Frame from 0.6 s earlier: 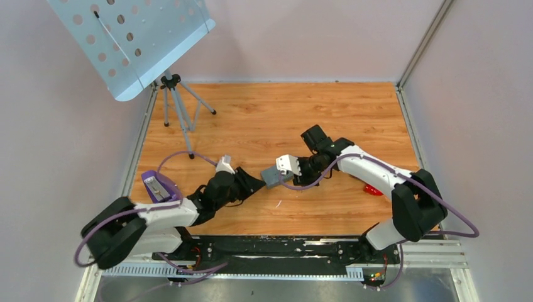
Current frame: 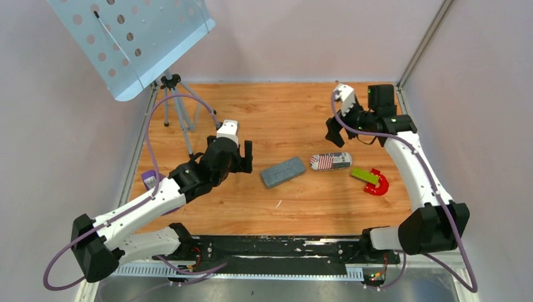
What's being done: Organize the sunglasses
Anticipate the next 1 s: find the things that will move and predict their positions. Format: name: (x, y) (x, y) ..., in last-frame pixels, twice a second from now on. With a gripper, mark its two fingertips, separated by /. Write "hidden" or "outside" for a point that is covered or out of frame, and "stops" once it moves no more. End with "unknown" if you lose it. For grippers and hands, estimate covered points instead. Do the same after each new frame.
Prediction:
robot's left gripper: (228, 153)/(251, 156) (216, 135)/(243, 142) (219, 135)/(245, 144)
robot's right gripper: (325, 137)/(340, 120) (336, 133)/(358, 121) (346, 120)/(370, 111)

